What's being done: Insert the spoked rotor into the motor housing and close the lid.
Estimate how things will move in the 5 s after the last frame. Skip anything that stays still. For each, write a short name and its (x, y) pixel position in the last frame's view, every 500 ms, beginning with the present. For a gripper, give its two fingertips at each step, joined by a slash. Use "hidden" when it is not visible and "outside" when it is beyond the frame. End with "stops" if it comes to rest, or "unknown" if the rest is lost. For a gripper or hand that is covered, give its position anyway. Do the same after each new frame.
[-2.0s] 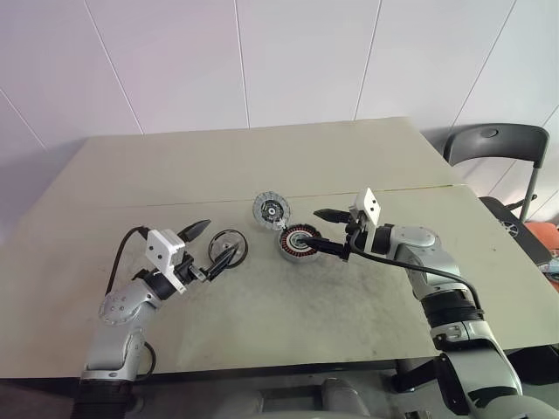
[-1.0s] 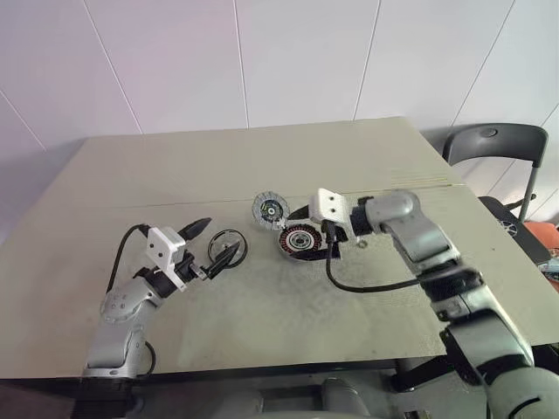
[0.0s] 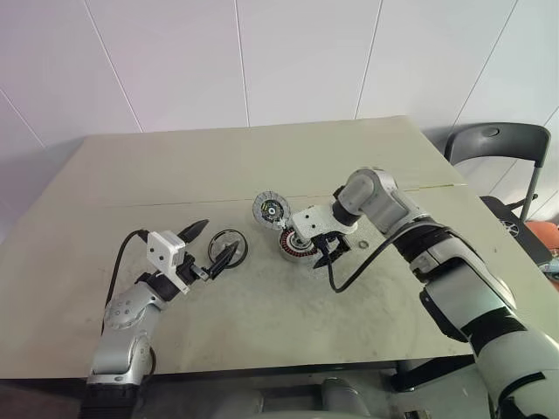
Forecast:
motor housing with copper coils: (300, 244) (300, 244) (299, 248) (298, 256) (298, 263) (298, 267) stops
round grey motor lid: (271, 210) (270, 212) (264, 219) (264, 224) (263, 230) (262, 234) stops
small metal ring: (362, 244) (363, 245) (363, 245) (364, 246) (364, 247) hidden (366, 246) (366, 246) (367, 249) (366, 250) (309, 233)
right gripper: (295, 237)/(313, 268) (297, 241)/(314, 272) (297, 241)/(309, 265) (304, 235)/(311, 261) (310, 230)/(313, 257) (335, 231)/(329, 255) (361, 228)/(348, 249) (368, 232)/(355, 253) (371, 236)/(358, 258) (366, 247)/(362, 253) (307, 228)/(306, 237)

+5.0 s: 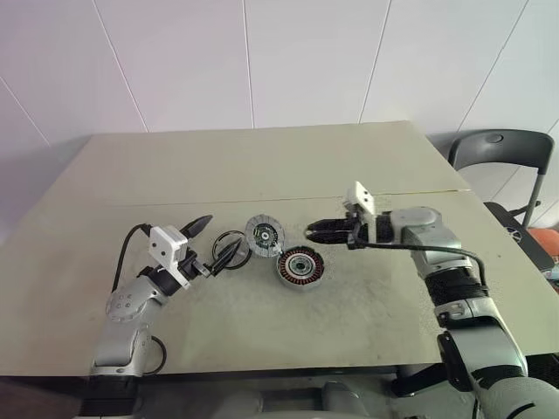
small metal ring: (309, 233) (293, 268) (298, 264) (298, 264) (298, 264) (298, 264) hidden (299, 264) stops
left gripper: (213, 215)/(242, 237) (210, 220)/(239, 242) (209, 219)/(238, 241) (210, 220)/(239, 241) (210, 220)/(239, 242) (210, 220)/(239, 242) (211, 219)/(239, 241) (211, 219)/(239, 241) (210, 220)/(239, 242) (212, 230)/(231, 245) (214, 240)/(223, 249)
right gripper: (307, 228)/(306, 237) (289, 264)/(291, 272) (295, 260)/(295, 266) (295, 260)/(295, 266) (296, 259)/(296, 266) (296, 259)/(296, 266) (293, 258)/(291, 264) (293, 260)/(293, 265) (293, 258)/(293, 264) (296, 250)/(296, 254) (298, 241)/(298, 245)

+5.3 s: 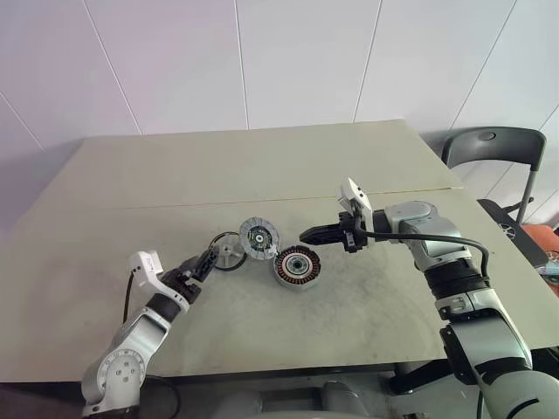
spoked rotor: (228, 251) (229, 250) (231, 247) (234, 247) (235, 247) (211, 218) (240, 214) (286, 241) (298, 254) (298, 255) (297, 259)
left gripper: (215, 246)/(218, 251) (213, 247)/(216, 251) (211, 247)/(214, 250) (216, 244)/(219, 247) (221, 243)/(223, 247) (197, 220)/(200, 225) (226, 215)/(230, 219) (273, 237)/(277, 241) (285, 249)/(288, 252) (285, 249)/(289, 252) (272, 238)/(279, 241)
right gripper: (300, 236)/(300, 239) (299, 235)/(299, 238) (299, 233)/(299, 237) (299, 233)/(299, 236) (299, 234)/(299, 237) (304, 233)/(304, 236) (316, 243)/(316, 246) (322, 250)/(322, 254) (321, 251)/(321, 254) (321, 251)/(321, 254) (316, 251)/(316, 254)

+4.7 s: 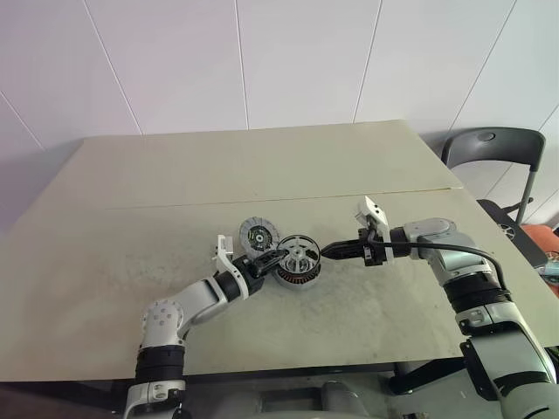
motor housing with copper coils: (297, 268) (296, 269) (295, 270) (295, 270) (294, 270) (293, 270) (293, 269) (293, 269) (294, 265) (287, 263) (285, 266)
round grey motor lid: (259, 238) (260, 238) (260, 237) (261, 237) (260, 237) (259, 237) (259, 237) (259, 235) (283, 221) (288, 219) (289, 222)
spoked rotor: (298, 256) (296, 261) (295, 265) (295, 266) (294, 266) (293, 266) (293, 265) (293, 265) (294, 261) (287, 260) (285, 263)
left gripper: (286, 250)/(289, 252) (258, 227)/(270, 229) (224, 199)/(245, 199) (193, 194)/(218, 197) (178, 190)/(206, 199) (165, 189)/(196, 201) (160, 189)/(190, 199) stops
right gripper: (321, 251)/(321, 254) (312, 251)/(312, 254) (301, 251)/(302, 255) (298, 252)/(302, 263) (303, 250)/(312, 274) (307, 253)/(321, 286) (306, 256)/(321, 290) (307, 258)/(314, 278) (306, 255)/(308, 281) (296, 258)/(293, 278) (285, 268)/(292, 292)

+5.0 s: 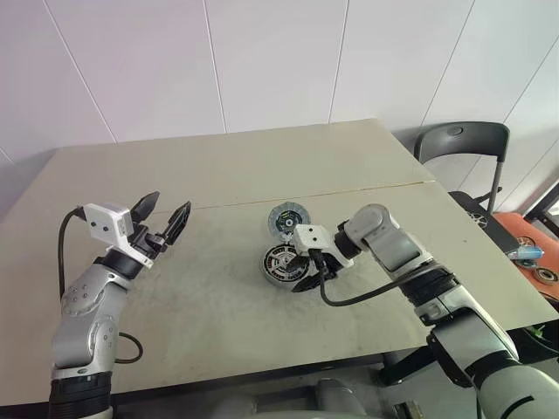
motor housing with copper coils: (285, 266) (286, 266) (290, 267) (292, 266) (292, 259) stops
round grey motor lid: (289, 222) (289, 222) (287, 223) (288, 223) (316, 229) (332, 232) (327, 229) (326, 228) (324, 228) (315, 229) (303, 234)
spoked rotor: (285, 263) (286, 263) (290, 264) (292, 263) (292, 256) (292, 252) stops
left gripper: (159, 191)/(190, 201) (160, 192)/(190, 202) (160, 193)/(190, 203) (161, 192)/(191, 202) (161, 190)/(191, 199) (161, 189)/(191, 198) (163, 190)/(194, 199) (173, 193)/(201, 202) (185, 196)/(212, 206) (196, 207)/(221, 219) (206, 222)/(230, 237)
right gripper: (285, 268)/(292, 292) (293, 254)/(303, 274) (300, 258)/(307, 278) (305, 256)/(313, 275) (303, 252)/(307, 273) (298, 249)/(300, 272) (295, 234)/(299, 254) (345, 189)/(337, 201) (342, 210)/(341, 221) (326, 222)/(327, 229) (306, 231)/(306, 235)

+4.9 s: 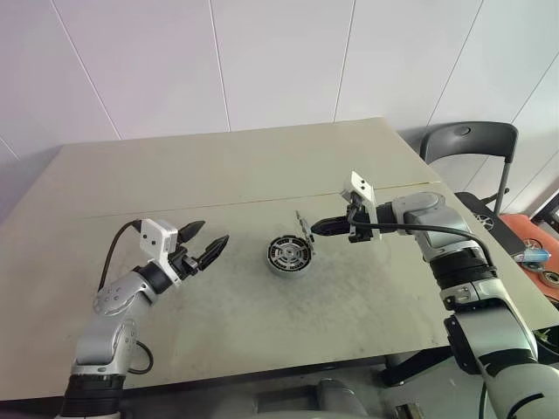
round grey motor lid: (306, 232) (290, 240) (286, 249) (286, 251) (286, 251) (286, 250) (287, 250) (287, 250) (286, 247) (289, 252) (291, 255)
left gripper: (205, 221)/(229, 235) (210, 229)/(233, 244) (210, 230)/(233, 245) (208, 229)/(232, 245) stops
right gripper: (311, 227)/(311, 231) (288, 245)/(288, 249) (279, 245)/(280, 249) (281, 243)/(279, 251) (282, 234)/(274, 259) (283, 231)/(273, 259) (285, 231)/(276, 257) (284, 233)/(277, 258) (284, 230)/(274, 252) (286, 236)/(279, 259) (286, 237)/(280, 262)

